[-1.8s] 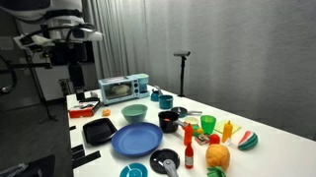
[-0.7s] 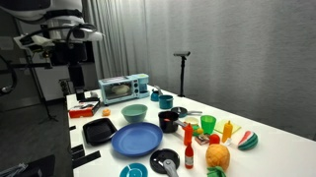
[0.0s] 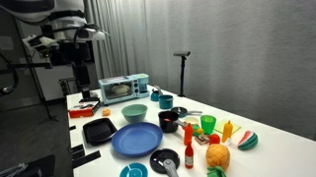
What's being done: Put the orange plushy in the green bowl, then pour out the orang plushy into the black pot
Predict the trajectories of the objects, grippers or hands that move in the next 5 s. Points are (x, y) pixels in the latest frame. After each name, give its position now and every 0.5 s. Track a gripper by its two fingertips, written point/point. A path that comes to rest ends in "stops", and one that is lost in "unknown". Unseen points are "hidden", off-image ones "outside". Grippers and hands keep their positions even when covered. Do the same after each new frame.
gripper: (87, 97)/(83, 91) (105, 90)/(95, 86) (101, 93)/(90, 90) (103, 94)/(91, 91) (105, 94)/(93, 91) (108, 100)/(97, 98) (110, 103)/(98, 102) (110, 107)/(98, 107) (112, 108)/(100, 109) (112, 110)/(102, 110) (109, 111)/(106, 111)

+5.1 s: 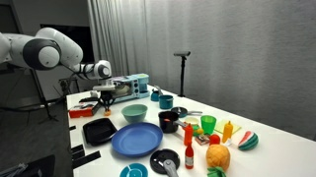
orange plushy: (107, 113) (116, 100) (124, 87) (129, 93) (140, 110) (136, 113) stops
gripper: (109, 110)/(107, 111) (116, 100)/(115, 100) (124, 85)/(123, 85) (128, 92)/(127, 92) (130, 106)/(129, 105) (131, 107)/(127, 104) (129, 101)/(123, 98) (129, 106)/(122, 105) (131, 107)/(124, 108) (133, 108)/(127, 108) (132, 108)/(130, 108)

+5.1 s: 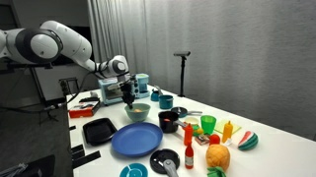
orange plushy: (138, 112) (140, 106) (147, 92) (145, 89) (150, 97) (155, 99) (158, 99) stops
green bowl: (138, 112) (141, 106) (147, 89) (146, 84) (151, 91) (156, 94) (159, 94) stops
gripper: (132, 108)/(131, 108) (134, 102)/(133, 102) (139, 85)/(139, 84) (138, 77)/(138, 77) (145, 87)/(145, 86) (150, 88)/(149, 88) stops

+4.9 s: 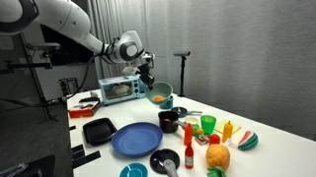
orange plushy: (159, 99) (162, 100) (162, 101) (158, 100) (163, 102) (168, 109) (170, 118) stops
green bowl: (159, 93) (162, 94) (163, 95) (161, 95) (162, 95) (164, 98) (168, 97) (168, 92) (160, 95) (152, 99) (146, 102)
gripper: (152, 89)/(151, 89) (152, 93)/(152, 93) (157, 86)/(156, 85) (153, 86)/(152, 85) (155, 84)/(154, 83) (161, 86)/(160, 84) (163, 89)/(163, 88) (162, 81)/(161, 81) (152, 91)/(151, 90) (144, 99)/(143, 99) (136, 102)/(135, 102)

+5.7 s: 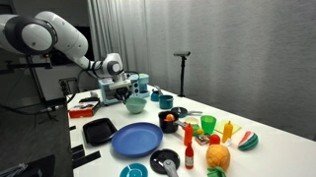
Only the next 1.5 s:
gripper: (126, 103)/(125, 104) (130, 102)/(123, 104) (139, 90)/(128, 92) (147, 78)/(137, 81)

